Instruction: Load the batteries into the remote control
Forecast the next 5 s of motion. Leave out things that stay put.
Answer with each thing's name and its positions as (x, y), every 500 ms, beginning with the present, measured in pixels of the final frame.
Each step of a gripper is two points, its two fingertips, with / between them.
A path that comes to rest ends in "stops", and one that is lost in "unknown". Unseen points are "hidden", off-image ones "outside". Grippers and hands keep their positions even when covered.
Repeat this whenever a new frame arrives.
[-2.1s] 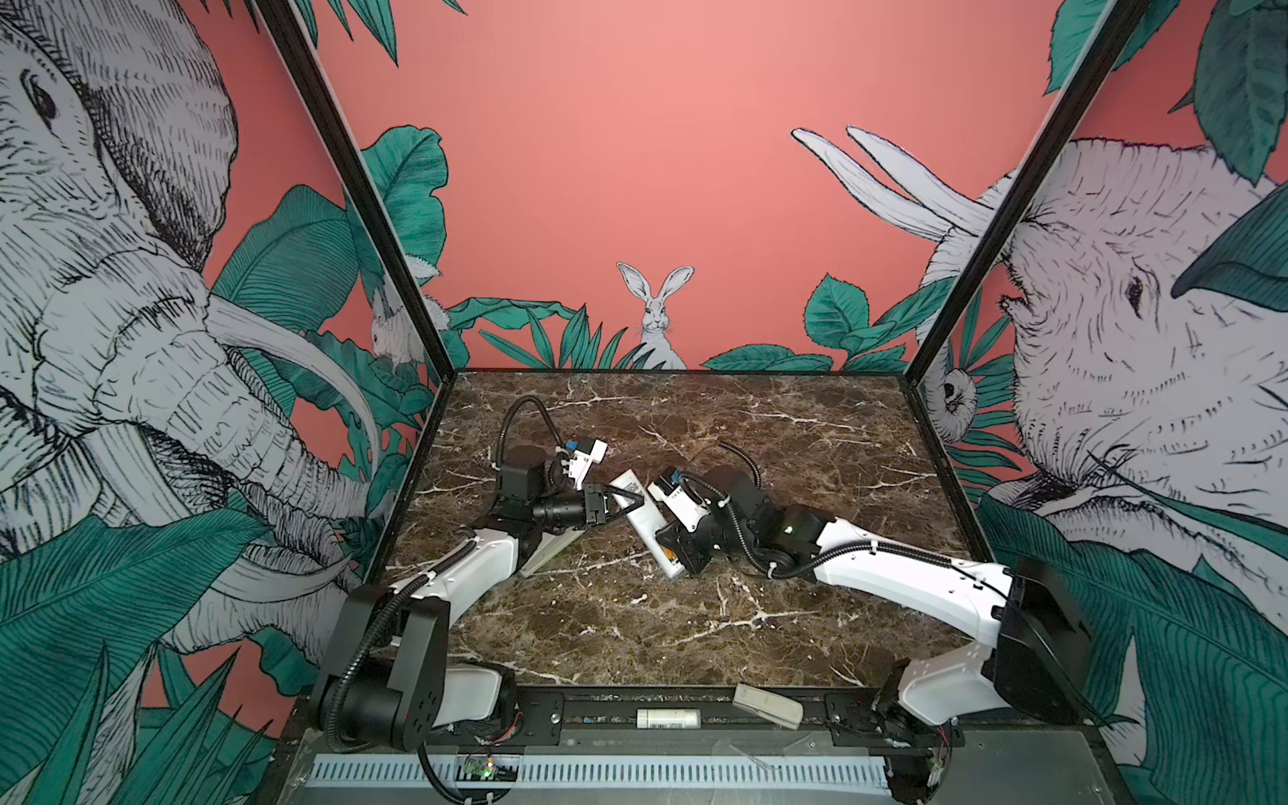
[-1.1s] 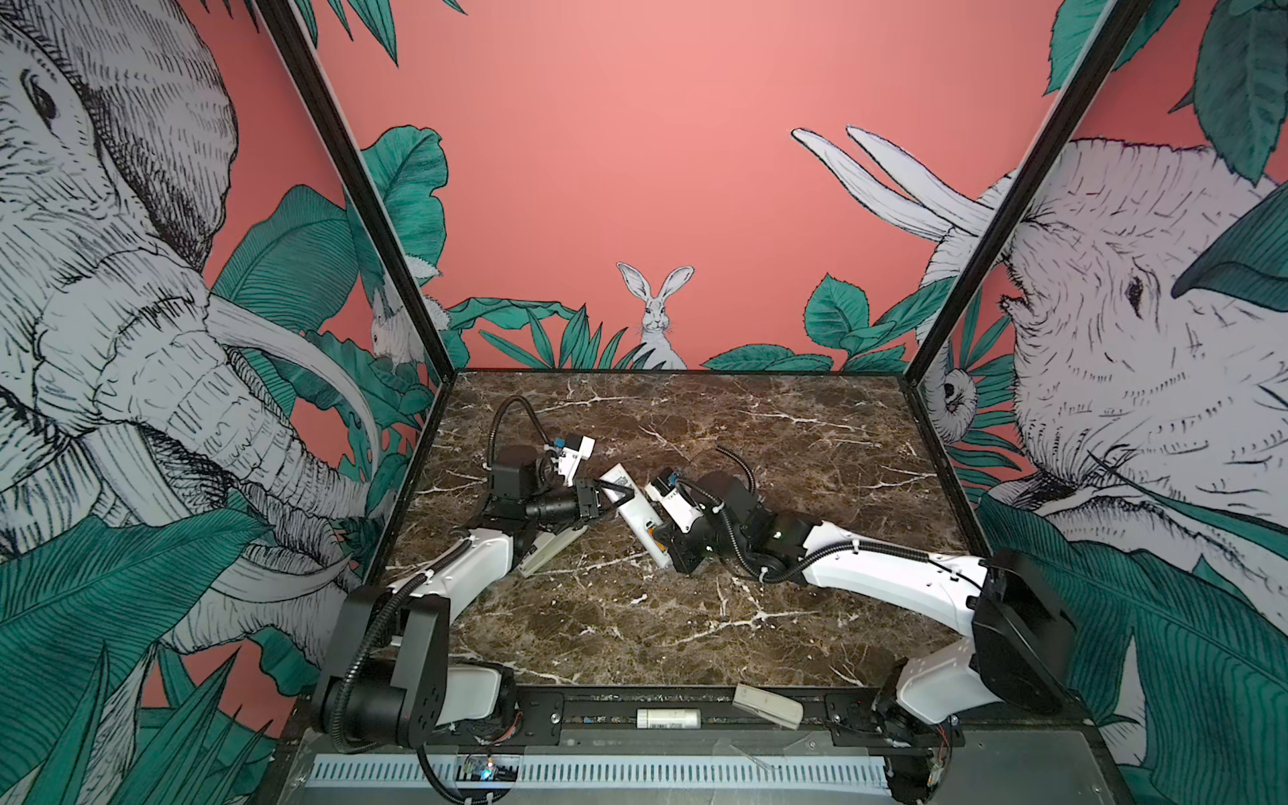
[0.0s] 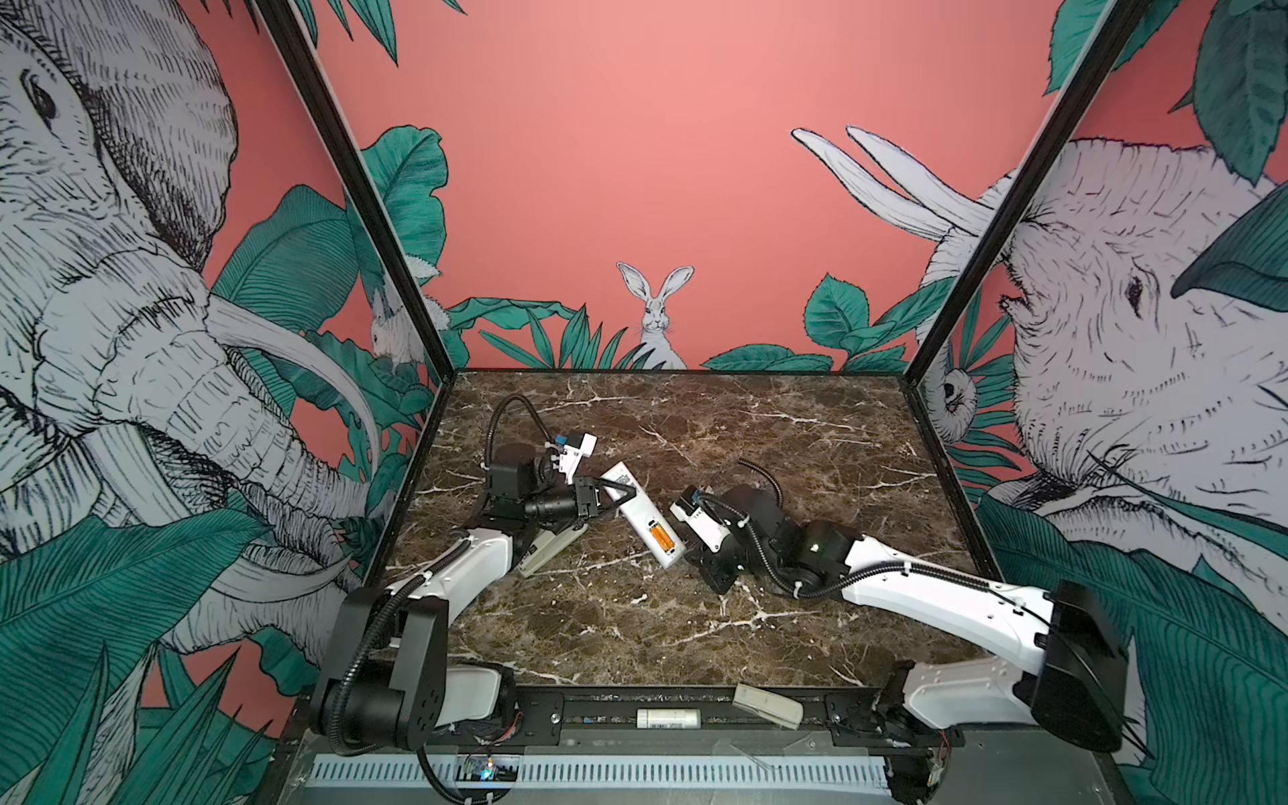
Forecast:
white remote control: (642, 515) (662, 527) (664, 531) (662, 530) (656, 527) (650, 527) (631, 534) (630, 544) (641, 557) (642, 564) (642, 571)
orange battery: (660, 537) (676, 555) (678, 557) (677, 557) (670, 553) (664, 553) (643, 560) (640, 569) (651, 580) (650, 586) (646, 592)
left gripper: (634, 487)/(634, 495) (656, 499)/(656, 507) (658, 505)/(658, 513) (657, 504)/(657, 512) (654, 499)/(654, 507) (650, 499)/(650, 507) (630, 506)/(630, 514) (628, 515)/(628, 523) (639, 526)/(638, 535) stops
right gripper: (686, 557)/(692, 566) (684, 555)/(688, 561) (678, 563)/(682, 570) (674, 561)/(678, 567) (666, 556)/(670, 562) (670, 546)/(674, 552) (689, 517)/(696, 526) (702, 497)/(709, 508) stops

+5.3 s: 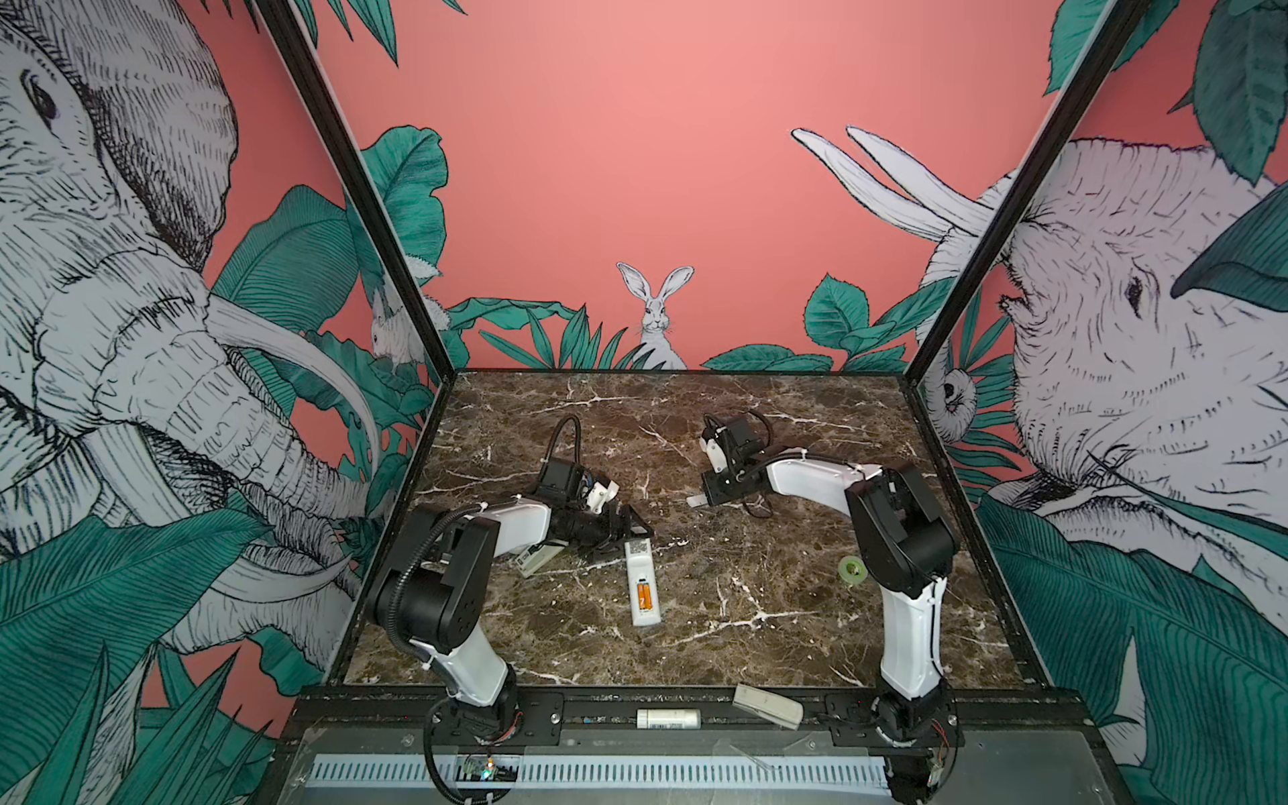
small white battery cover: (700, 499) (711, 510) (708, 510) (698, 522) (691, 524) hidden hidden (743, 574) (747, 576) (732, 559) hidden
left gripper: (650, 527)/(636, 545) (670, 515)/(665, 529) (692, 514)/(690, 525) (695, 523)/(694, 530) (688, 524)/(688, 530) (703, 534)/(697, 543) (725, 549)/(717, 558) (742, 565)/(734, 573) stops
right gripper: (706, 493)/(710, 503) (718, 502)/(723, 512) (715, 499)/(719, 509) (706, 505)/(713, 520) (712, 515)/(722, 533) (745, 546)/(753, 570) (794, 569)/(800, 595) (813, 570)/(819, 598) stops

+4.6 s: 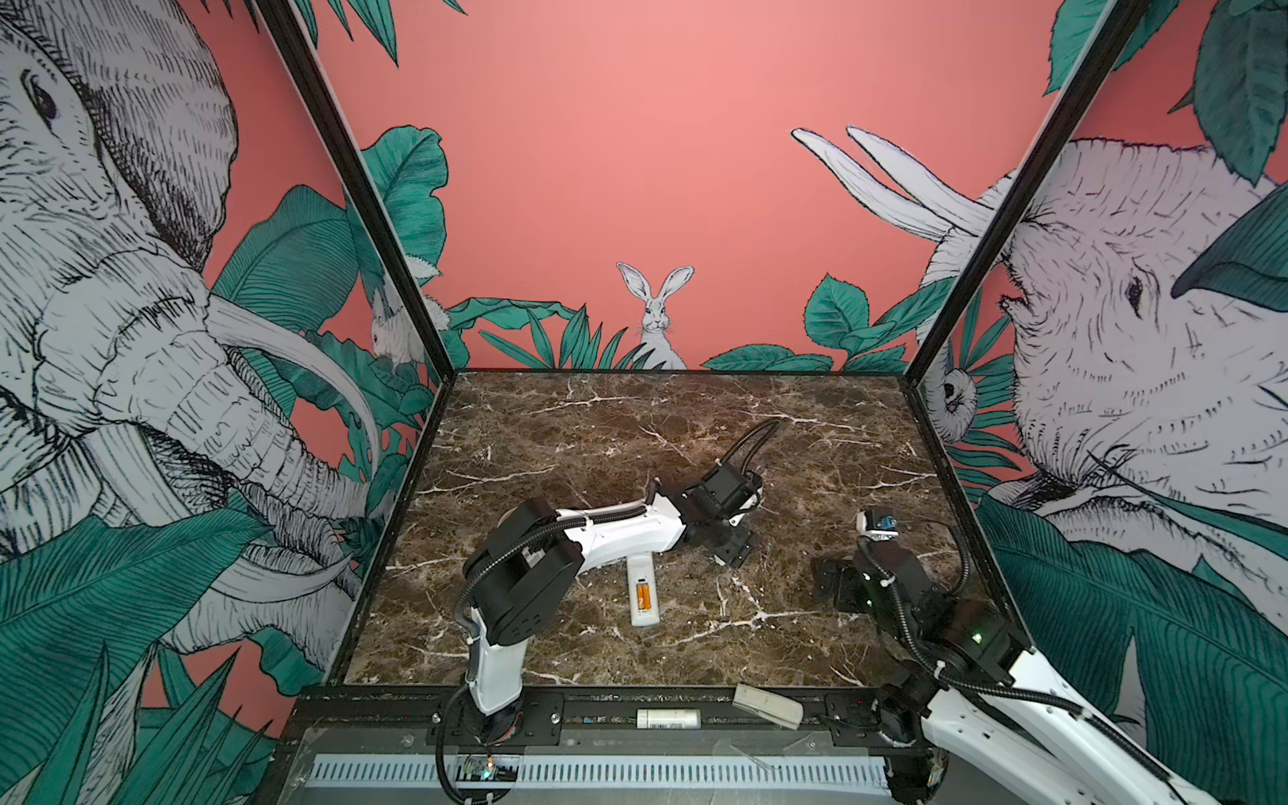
small white battery cover: (728, 555) hidden hidden (751, 580) (744, 581) (735, 580) hidden hidden hidden hidden hidden
left gripper: (743, 559)/(732, 566) (751, 572)/(739, 580) (779, 594)/(765, 606) (744, 543)/(729, 562) (679, 518)/(667, 541) (658, 536)/(647, 559) (656, 567)/(644, 588) (674, 587)/(659, 606) (680, 588)/(664, 608) (665, 569)/(654, 592) (647, 561)/(638, 583)
right gripper: (813, 566)/(819, 594) (811, 566)/(817, 594) (805, 563)/(811, 592) (785, 569)/(789, 597) (740, 566)/(744, 593) (699, 554)/(704, 577) (704, 576)/(712, 593) (707, 579)/(715, 595) (711, 580)/(719, 595) (713, 578)/(722, 591) (700, 576)/(710, 588)

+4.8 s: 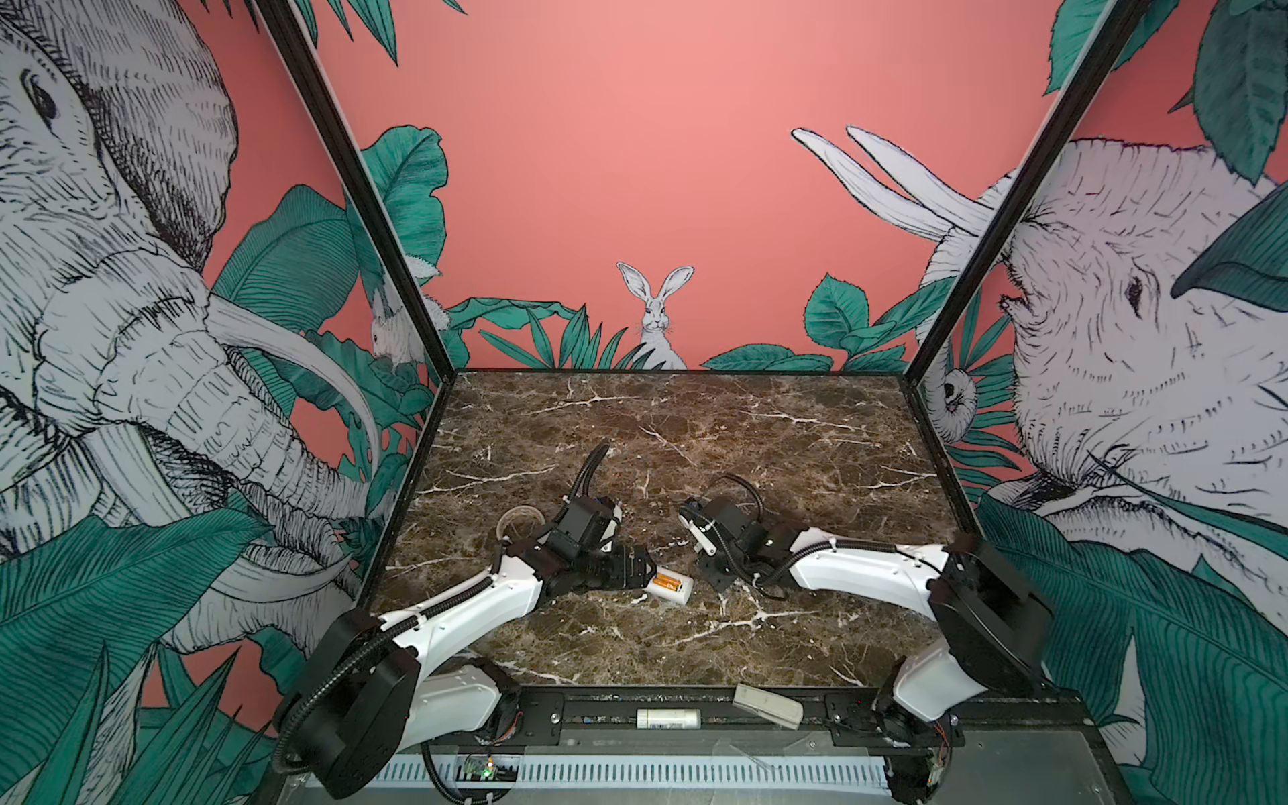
left gripper: (656, 566)/(646, 588) (634, 555)/(626, 576) (624, 551)/(618, 571) (626, 548)/(619, 565) stops
right gripper: (704, 572)/(714, 584) (692, 584)/(702, 594) (686, 577)/(696, 589) (667, 577)/(677, 589) stops

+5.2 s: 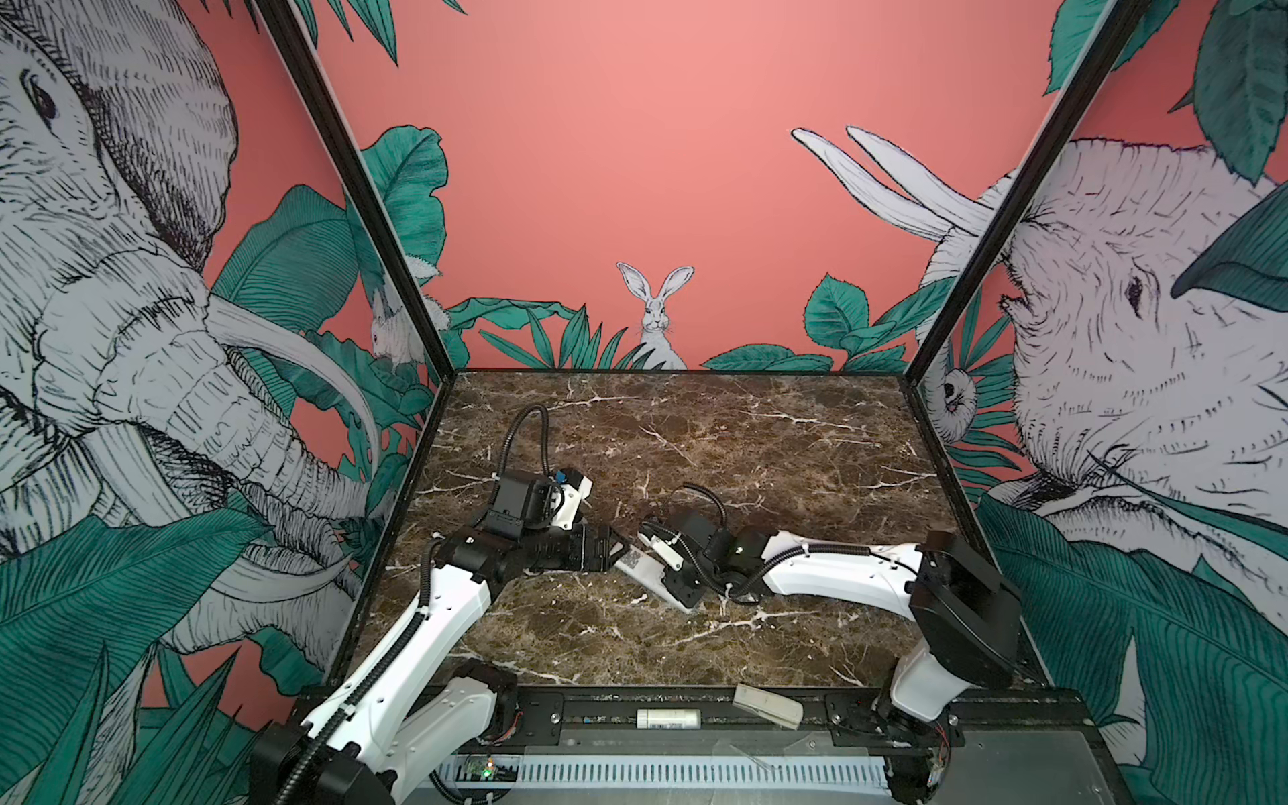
white remote control: (652, 576) (652, 574) (652, 574) (655, 575) (654, 576) (652, 574) (653, 571) (654, 567) (663, 536) (687, 507) (681, 481)
small white battery cover: (670, 588) (670, 588) (670, 588) (677, 591) (675, 590) (673, 588) (672, 585) (672, 582) (680, 557) (702, 533) (694, 514)
left gripper: (628, 543)/(622, 559) (628, 543)/(622, 559) (628, 543)/(622, 559) (628, 543)/(622, 559) (628, 543)/(622, 559) (626, 542)/(620, 558) (627, 541)/(620, 558) (628, 541)/(620, 559) (635, 532)/(626, 550) (652, 514)/(641, 530) (672, 485)/(664, 502)
right gripper: (662, 578)/(672, 590) (662, 580)/(672, 592) (660, 584)/(670, 596) (657, 574)/(667, 586) (661, 576)/(671, 588) (670, 589)/(680, 601) (669, 589)/(680, 599) (665, 585)/(677, 593) (677, 561)/(686, 567) (695, 536)/(700, 544) (690, 514)/(692, 522)

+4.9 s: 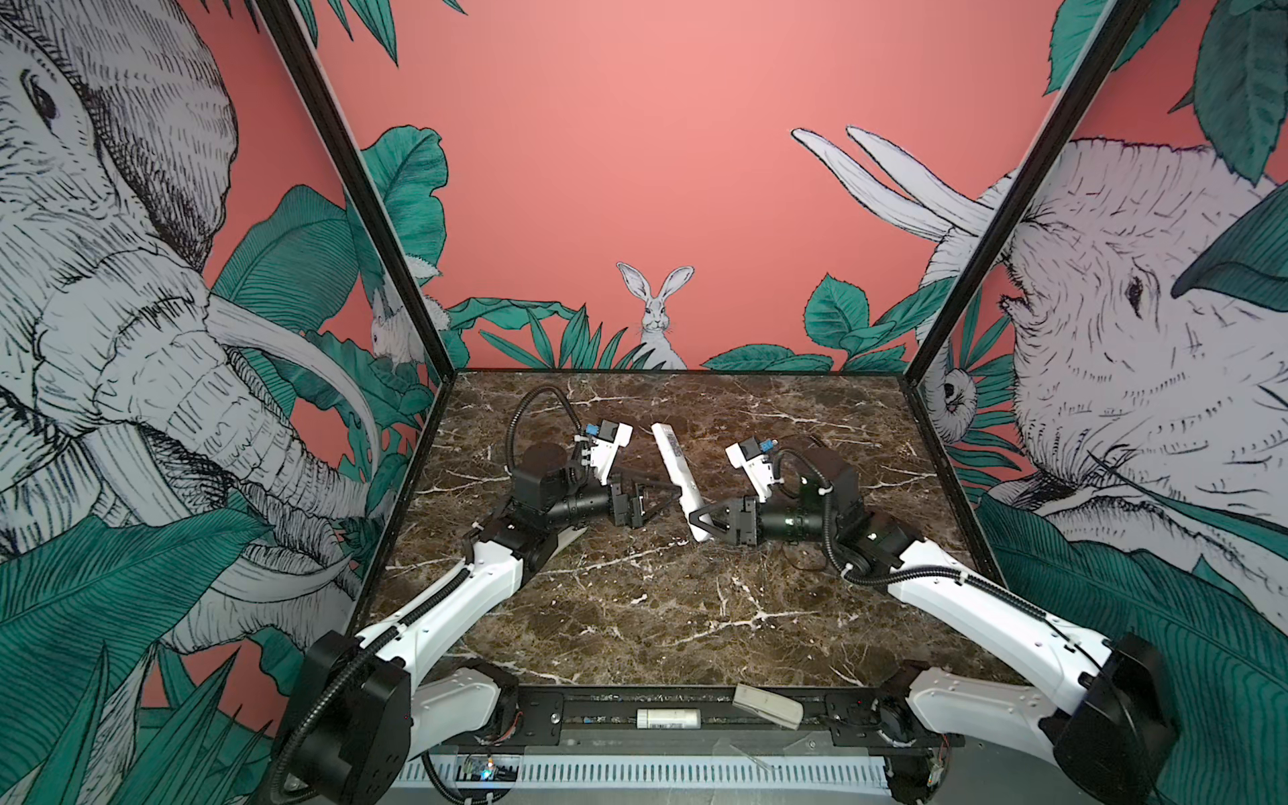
white remote control: (682, 483) (675, 473) (674, 472) (674, 474) (665, 479) (656, 509) (670, 532) (685, 534) stops
left gripper: (670, 491)/(662, 509) (680, 461)/(671, 476) (680, 455)/(673, 467) (678, 457)/(674, 466) (674, 463)/(671, 472) (671, 495)/(658, 500) (687, 520)/(664, 517) (703, 524)/(678, 520) (712, 526)/(681, 520) (704, 499)/(681, 507) (639, 486)/(620, 499)
right gripper: (690, 515)/(692, 523) (687, 508)/(689, 517) (687, 509)/(689, 517) (688, 512)/(690, 520) (692, 524)/(694, 536) (711, 549)/(722, 566) (726, 577)/(745, 598) (732, 589)/(752, 612) (736, 587)/(756, 612) (737, 577)/(757, 602) (758, 548)/(777, 571)

